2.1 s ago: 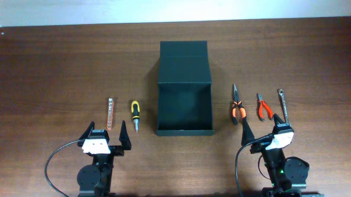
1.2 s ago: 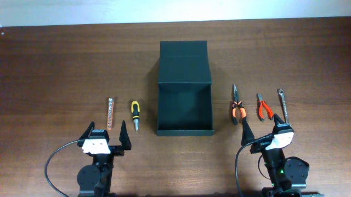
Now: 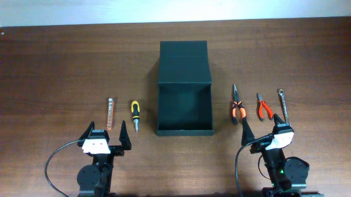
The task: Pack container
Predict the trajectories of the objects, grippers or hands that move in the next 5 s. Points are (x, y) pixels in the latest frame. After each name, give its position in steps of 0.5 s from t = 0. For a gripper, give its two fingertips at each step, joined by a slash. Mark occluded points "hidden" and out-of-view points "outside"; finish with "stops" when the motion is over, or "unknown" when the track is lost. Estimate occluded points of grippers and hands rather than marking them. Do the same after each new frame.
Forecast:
robot's left gripper: (94, 123)/(123, 122) (94, 123)/(123, 122) (94, 123)/(123, 122) (90, 117)/(122, 120) (92, 75)/(125, 81) (96, 95)/(126, 97) stops
robot's right gripper: (245, 120)/(273, 115) (245, 120)/(273, 115) (247, 119)/(275, 115) (256, 112)/(285, 108) (273, 81)/(309, 84) (285, 78)/(317, 78) (277, 82)/(305, 80) (274, 86)/(300, 84) (282, 94)/(308, 95) (279, 100)/(304, 101) (277, 102)/(302, 103)

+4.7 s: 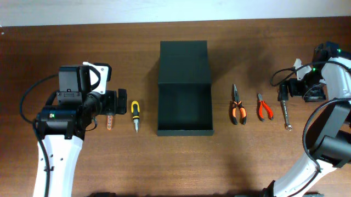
silver wrench: (285, 109) (285, 109) (285, 109) (285, 109) (285, 109) (285, 109) (285, 109) (285, 109) (286, 109) (286, 109) (290, 99)
robot's right gripper: (279, 100)/(304, 101) (275, 104)/(299, 105) (274, 103)/(298, 104) (273, 108)/(297, 109) (273, 106)/(297, 107) (276, 105)/(295, 106) (279, 105)/(291, 105) (281, 105)/(287, 105) (283, 105)/(285, 105) (283, 105)/(285, 105) (285, 101)/(285, 101)

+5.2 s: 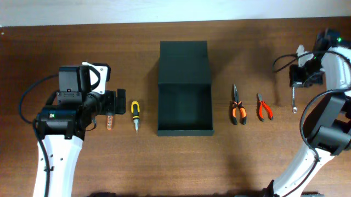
silver wrench: (293, 92) (259, 68) (217, 68) (193, 86) (191, 100) (182, 99) (185, 108) stops
robot's right gripper: (292, 84)/(292, 84) (264, 53)/(264, 53) (199, 69)/(200, 68) (188, 83)/(188, 82) (185, 100)/(185, 100) (175, 97)/(176, 96) (179, 106)/(180, 105) (181, 112)/(182, 111) (174, 106)/(187, 89) (208, 62)/(234, 47) (261, 51)/(293, 48)

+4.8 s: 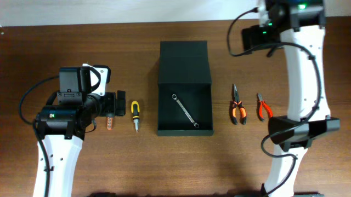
robot's right gripper: (248, 48)/(280, 43) (258, 81)/(288, 79) (244, 99)/(270, 97) (257, 96)/(283, 95) (259, 98)/(285, 96) (256, 102)/(280, 98) (253, 103)/(277, 100) (252, 102)/(276, 101) (252, 108)/(275, 105) stops

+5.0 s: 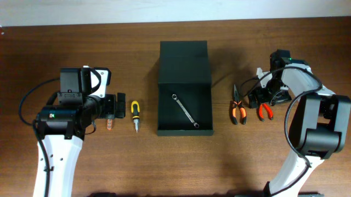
small red-handled pliers: (265, 108) (265, 108) (265, 108) (265, 108) (265, 108) (265, 108) (265, 108) (265, 108) (266, 107) (267, 102) (269, 88)
robot's right gripper: (251, 107)/(273, 103) (251, 107)/(273, 102) (255, 106)/(269, 103) (258, 105)/(266, 104) (258, 105)/(266, 104) (258, 105)/(265, 104) (258, 106)/(265, 104) (259, 105)/(265, 104) (260, 102)/(265, 101) (263, 96)/(266, 96) (264, 96)/(266, 96)

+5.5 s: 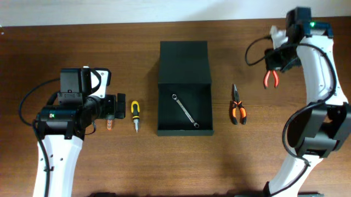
small red-handled pliers: (271, 74) (229, 78) (194, 84) (192, 99) (190, 108) (190, 113) (188, 117) (184, 117) stops
robot's right gripper: (268, 67)/(270, 67) (222, 58)/(223, 57) (186, 77)/(187, 76) (186, 95)/(187, 94) (185, 105)/(186, 104) (185, 110)/(187, 108) (184, 113)/(189, 109) (176, 112)/(192, 97) (205, 63)/(232, 50) (246, 54)/(280, 52) (247, 89)/(277, 88)

